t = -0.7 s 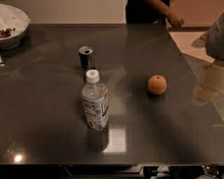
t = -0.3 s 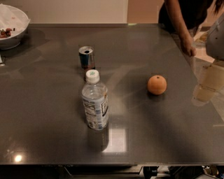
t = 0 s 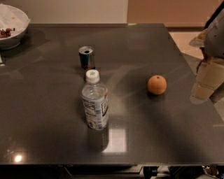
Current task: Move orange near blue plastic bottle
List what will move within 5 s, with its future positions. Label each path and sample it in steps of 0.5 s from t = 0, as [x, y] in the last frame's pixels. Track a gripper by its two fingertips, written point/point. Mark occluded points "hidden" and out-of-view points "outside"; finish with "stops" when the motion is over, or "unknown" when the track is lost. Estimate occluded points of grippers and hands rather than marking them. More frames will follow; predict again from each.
orange: [157, 85] [157, 85] [157, 85] [157, 85] [157, 85] [157, 85] [156, 87] [154, 85] [147, 86] [137, 89] [131, 94]
robot gripper: [195, 101]/[190, 44] [183, 99]/[179, 47] [173, 100]/[170, 53] [164, 104]/[162, 61] [160, 106]/[158, 66] [157, 106]/[156, 71] [155, 100]/[155, 78] [153, 97]/[153, 77] [146, 98]/[145, 77] [138, 101]/[135, 80] [131, 106]/[128, 84]

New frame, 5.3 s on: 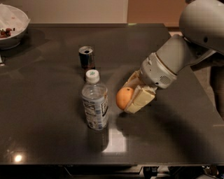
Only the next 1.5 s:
orange: [127, 99] [124, 105] [122, 109] [121, 112]
robot gripper: [127, 111]/[124, 89] [125, 117]/[120, 95] [123, 122]/[118, 99] [122, 125]/[117, 102]

